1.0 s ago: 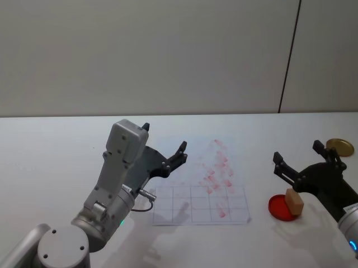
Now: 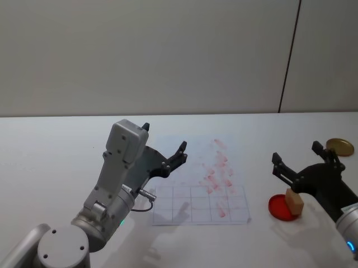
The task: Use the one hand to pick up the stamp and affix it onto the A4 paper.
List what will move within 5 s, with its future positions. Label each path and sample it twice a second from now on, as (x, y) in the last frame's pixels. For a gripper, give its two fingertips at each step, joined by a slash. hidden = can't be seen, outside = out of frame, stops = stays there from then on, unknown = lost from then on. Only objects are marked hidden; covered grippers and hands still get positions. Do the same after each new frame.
wooden block stamp: (294, 202) (294, 202) (294, 202) (294, 202) (294, 202) (292, 197) (277, 192) (247, 193) (231, 199) (228, 200) (227, 201)
right gripper: (275, 154)/(315, 142) (274, 164)/(315, 156) (275, 176)/(316, 170) (277, 186)/(312, 182) (282, 193)/(304, 191) (283, 189)/(298, 187) (270, 183)/(282, 181) (240, 185)/(251, 182) (224, 192)/(236, 189) (221, 194)/(232, 190) (220, 196)/(232, 193)

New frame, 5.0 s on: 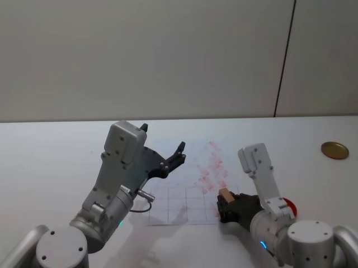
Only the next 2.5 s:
wooden block stamp: (227, 201) (231, 186) (249, 161) (271, 175) (286, 195) (288, 202)
right gripper: (220, 196)/(232, 193) (224, 180)/(235, 176) (241, 154)/(254, 151) (263, 168)/(276, 165) (277, 188)/(292, 185) (275, 194)/(298, 189)

